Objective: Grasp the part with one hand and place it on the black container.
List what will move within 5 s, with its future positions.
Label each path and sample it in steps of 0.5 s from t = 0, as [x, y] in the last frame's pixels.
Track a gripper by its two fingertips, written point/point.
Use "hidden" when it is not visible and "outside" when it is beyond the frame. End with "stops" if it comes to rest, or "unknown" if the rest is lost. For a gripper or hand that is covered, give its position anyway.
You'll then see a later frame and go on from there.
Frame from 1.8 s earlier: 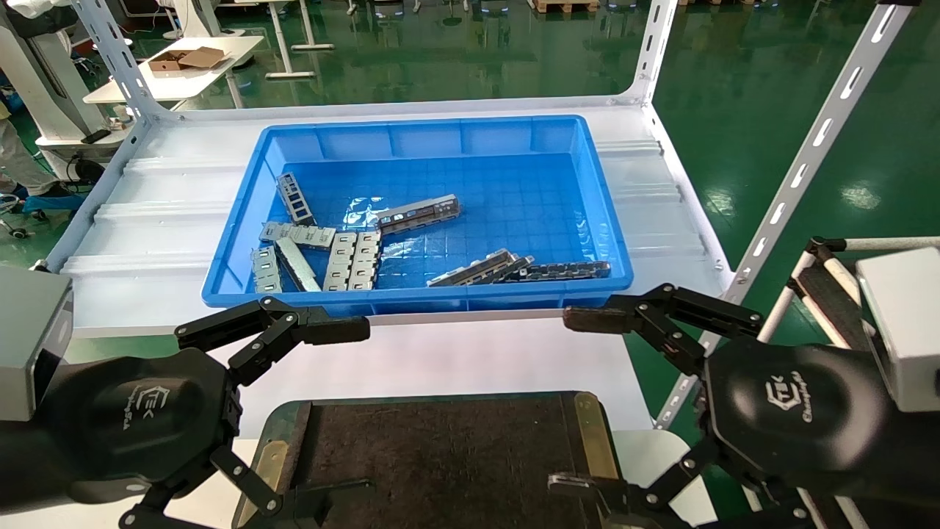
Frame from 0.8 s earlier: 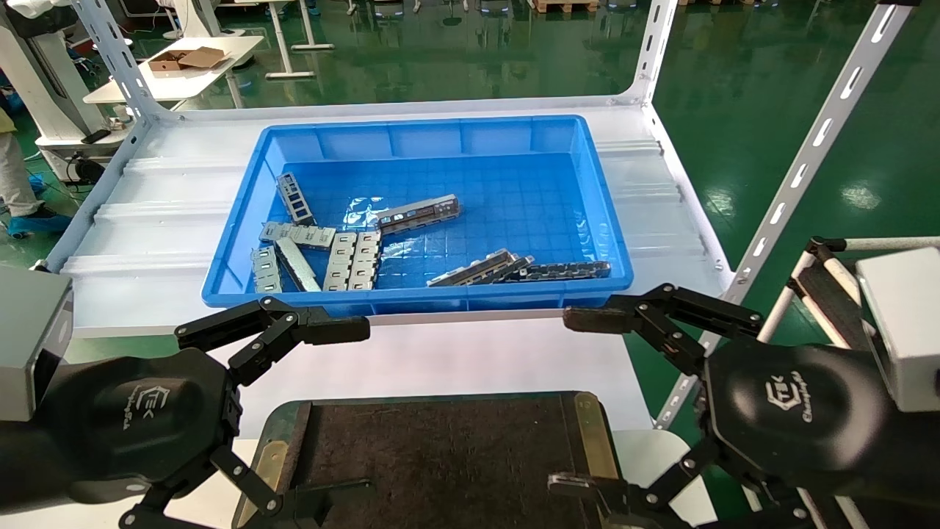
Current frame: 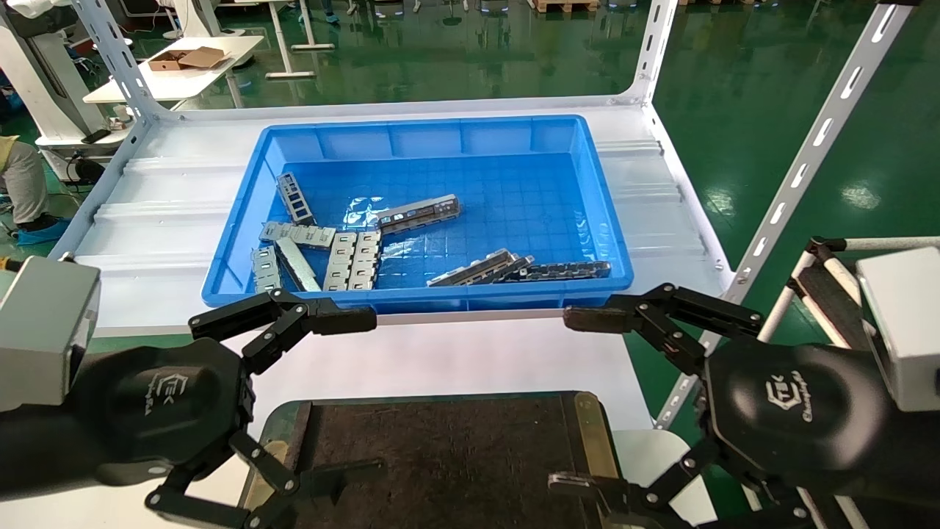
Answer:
perforated metal part: [416, 215] [416, 215] [416, 215] [416, 215] [416, 215] [416, 215] [416, 215] [417, 215] [440, 200] [477, 176] [500, 212]
robot's left gripper: [361, 452]/[356, 331] [386, 376]/[371, 281] [408, 282]/[382, 215] [417, 231]/[386, 177] [402, 218]/[367, 176] [401, 222]/[365, 185] [401, 224]/[367, 191] [392, 224]/[369, 203] [390, 214]/[381, 207] [414, 175]/[408, 170] [451, 232]/[447, 227]
robot's right gripper: [564, 485]/[564, 317] [564, 485]/[564, 317] [564, 485]/[564, 317] [564, 485]/[564, 317] [564, 485]/[564, 317] [564, 485]/[564, 317] [557, 475]/[558, 322] [540, 440]/[542, 345] [532, 405]/[533, 373] [531, 393]/[531, 385] [531, 393]/[531, 385]

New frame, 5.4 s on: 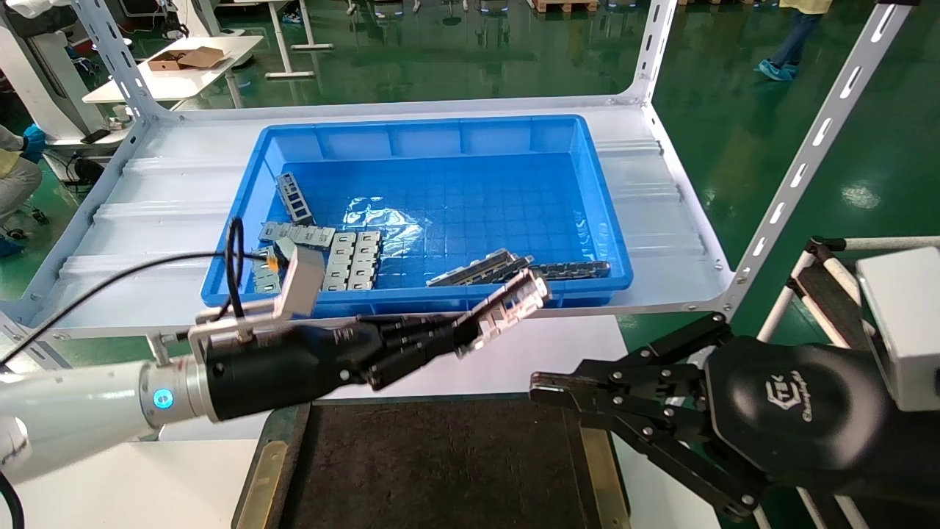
perforated metal part: [501, 312] [523, 423] hidden [487, 502] [495, 472] [502, 446] [500, 440] [498, 442] [497, 444] [501, 446] [508, 453]
robot's left gripper: [463, 329]/[459, 324] [490, 513]/[487, 505] outside outside [478, 521]/[473, 522] [495, 489]/[491, 492] [498, 482]/[494, 486] [498, 488]/[494, 492] [495, 486]/[492, 491] [499, 486]/[494, 493] [505, 480]/[494, 500]
robot's right gripper: [531, 393]/[531, 385] [531, 393]/[531, 385] [531, 393]/[531, 385] [531, 393]/[531, 385] [531, 393]/[531, 385] [531, 393]/[531, 385] [531, 393]/[531, 385] [531, 393]/[531, 385] [531, 393]/[531, 385] [531, 402]/[532, 376] [537, 431]/[539, 352]

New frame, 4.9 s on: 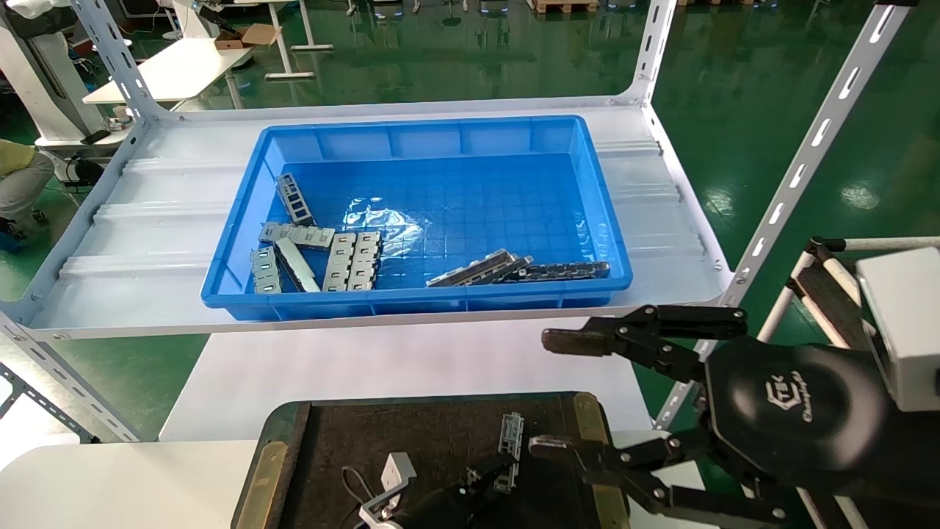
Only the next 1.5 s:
robot's left gripper: [504, 483]/[495, 498] [503, 468]/[483, 498] [486, 430]/[456, 461] [483, 416]/[443, 431]
robot's right gripper: [535, 424]/[537, 357] [550, 463]/[552, 330] [562, 483]/[562, 318] [564, 485]/[563, 317]

